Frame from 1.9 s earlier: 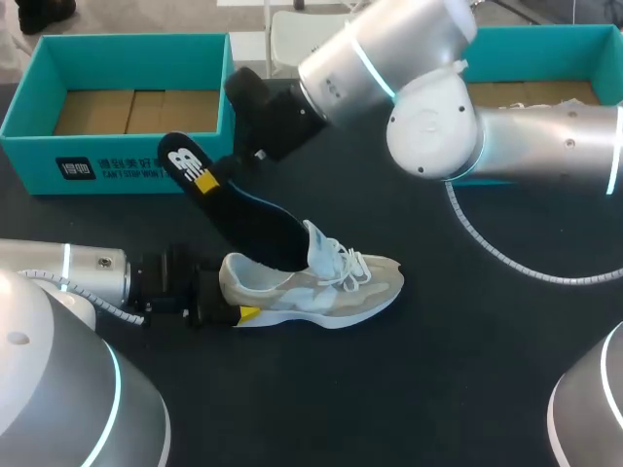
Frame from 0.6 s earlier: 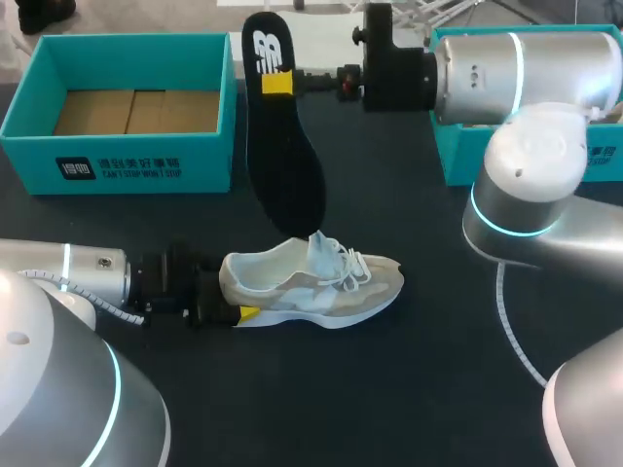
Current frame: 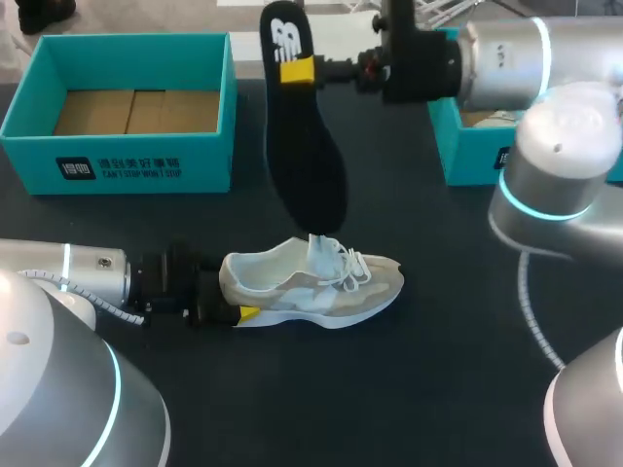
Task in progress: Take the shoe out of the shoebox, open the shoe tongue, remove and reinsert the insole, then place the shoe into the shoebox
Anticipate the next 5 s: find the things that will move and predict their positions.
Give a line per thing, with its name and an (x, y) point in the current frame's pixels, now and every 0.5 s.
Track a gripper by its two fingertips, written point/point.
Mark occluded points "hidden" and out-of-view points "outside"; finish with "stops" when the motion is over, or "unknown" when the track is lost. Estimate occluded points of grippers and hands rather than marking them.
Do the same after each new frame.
black and blue insole: (303, 125) (321, 149) (340, 174) (347, 180) stops
robot's left gripper: (252, 277)/(258, 313) (252, 277)/(258, 313) (252, 277)/(258, 313) (252, 277)/(258, 313) (239, 278)/(246, 316) (228, 270)/(234, 306) (223, 263)/(229, 301) (224, 248)/(234, 287) (235, 241)/(244, 279) (238, 239)/(242, 281) (248, 233)/(255, 276)
robot's right gripper: (279, 80)/(279, 81) (307, 77)/(307, 78) (310, 119)/(310, 119) (321, 126)/(321, 127) stops

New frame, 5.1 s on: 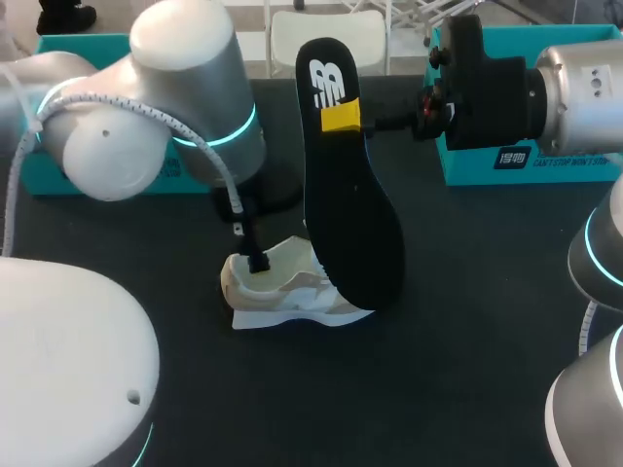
white and beige sneaker: (308, 285) (308, 285) (308, 285) (308, 279) (300, 271) (293, 263) (286, 258) (281, 252) (288, 255) (307, 255) (327, 262)
robot's left gripper: (253, 231)/(261, 274) (280, 234)/(287, 265) (296, 259)/(300, 276) (304, 265)/(305, 267) (300, 265)/(300, 267) (294, 254)/(294, 255) (288, 246)/(286, 247) (290, 244)/(288, 244) (304, 255)/(302, 254) (322, 254)/(320, 254) (343, 261)/(341, 260)

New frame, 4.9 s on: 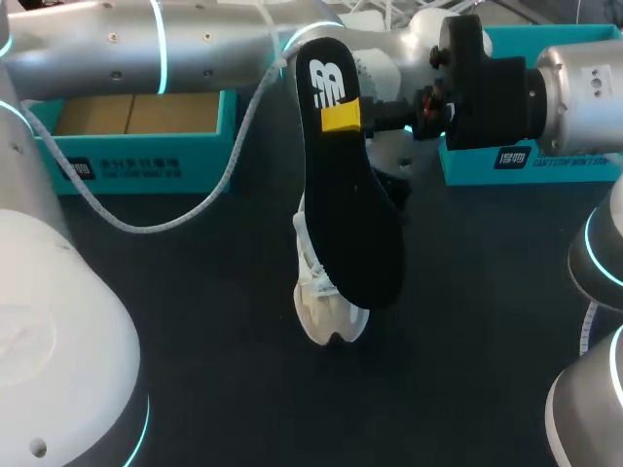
white and beige sneaker: (328, 259) (325, 274) (323, 281) stops
black and blue insole: (349, 182) (349, 182) (349, 182) (350, 179) (372, 159) (408, 131) (422, 121) (427, 117) (411, 121) (398, 124) (394, 119)
robot's left gripper: (343, 258)/(341, 257) (340, 277)/(338, 276) (347, 284)/(335, 281) (367, 234)/(317, 231) (350, 180)/(297, 181) (305, 153)/(254, 160) (290, 143)/(244, 159) (289, 144)/(243, 160) (298, 126)/(256, 156) (296, 131)/(256, 162) (297, 128)/(266, 163)
robot's right gripper: (321, 127)/(321, 128) (321, 127)/(321, 128) (321, 127)/(321, 128) (321, 127)/(321, 128) (343, 104)/(343, 106) (408, 61)/(409, 63) (412, 58)/(412, 59) (412, 58)/(412, 60) (395, 63)/(396, 65) (383, 68)/(383, 70) (384, 68)/(384, 70)

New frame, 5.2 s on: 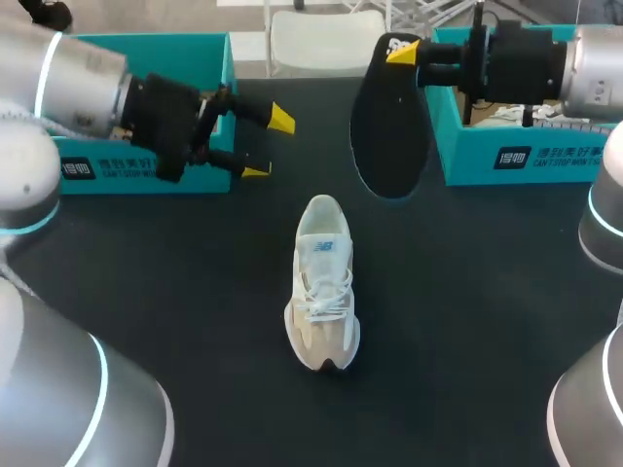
black and blue insole: (391, 116) (376, 117) (345, 130) (318, 142) (305, 149) (287, 147) (270, 145) (266, 145) (265, 142) (269, 134) (264, 127)
robot's left gripper: (293, 134)/(270, 170) (289, 145)/(278, 186) (285, 125)/(285, 170) (305, 126)/(307, 167) (310, 144)/(311, 153) (302, 146)/(302, 149) (275, 145)/(276, 148) (271, 145)/(272, 149) (272, 139)/(272, 143) (273, 134)/(273, 139) (272, 131)/(273, 135)
robot's right gripper: (387, 66)/(387, 68) (378, 68)/(379, 70) (355, 89)/(355, 91) (318, 98)/(318, 100) (306, 105)/(306, 106) (308, 93)/(311, 119) (359, 98)/(363, 148) (388, 99)/(391, 150) stops

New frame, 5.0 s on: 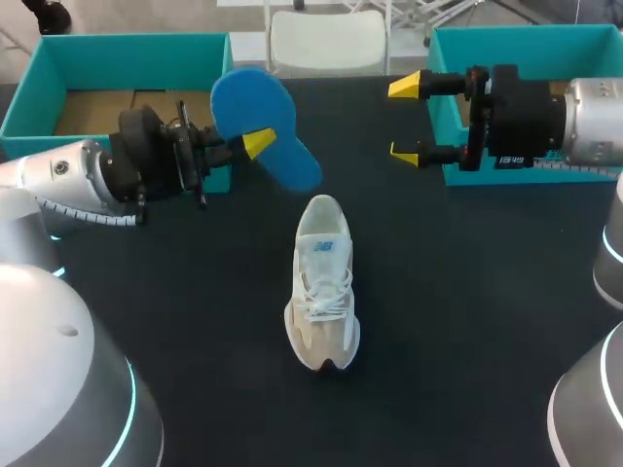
black and blue insole: (264, 127) (265, 126) (268, 141) (273, 150) (275, 158) (286, 154) (302, 156) stops
robot's left gripper: (272, 131)/(273, 135) (273, 131)/(274, 134) (273, 140)/(273, 142) (279, 137)/(278, 136) (280, 136)/(279, 134) (291, 130)/(290, 128) (311, 132)/(310, 129) stops
robot's right gripper: (388, 99)/(391, 150) (388, 99)/(391, 150) (388, 99)/(391, 150) (388, 99)/(391, 150) (388, 99)/(391, 150) (360, 112)/(378, 157) (332, 104)/(370, 146) (314, 97)/(370, 128) (282, 107)/(348, 118) (276, 106)/(346, 104) (273, 113)/(341, 104)

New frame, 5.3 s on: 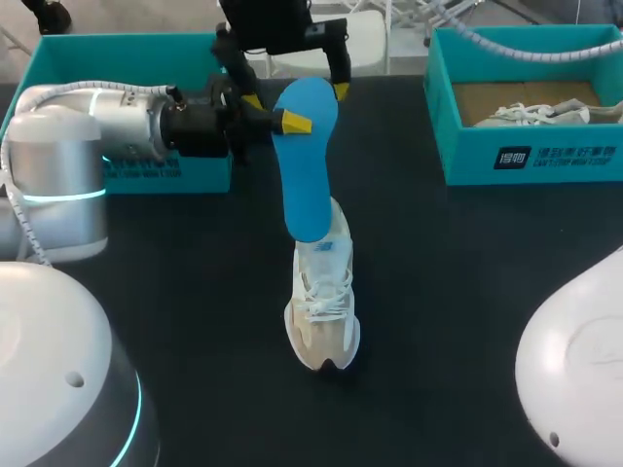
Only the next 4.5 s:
black and blue insole: (306, 159) (306, 159) (306, 159) (306, 159) (306, 159) (306, 159) (306, 159) (306, 159) (300, 144) (290, 116)
robot's left gripper: (311, 134)/(310, 131) (311, 134)/(310, 131) (311, 134)/(310, 131) (311, 134)/(311, 131) (311, 134)/(311, 131) (311, 134)/(311, 131) (311, 134)/(311, 131) (311, 134)/(311, 131) (310, 132)/(309, 130) (293, 101)/(293, 101)
robot's right gripper: (268, 112)/(335, 103) (286, 93)/(356, 88) (314, 86)/(380, 95) (325, 85)/(385, 103) (328, 88)/(382, 110) (346, 114)/(382, 142) (362, 115)/(376, 150) (370, 114)/(377, 153) (368, 121)/(375, 159) (369, 120)/(375, 158)

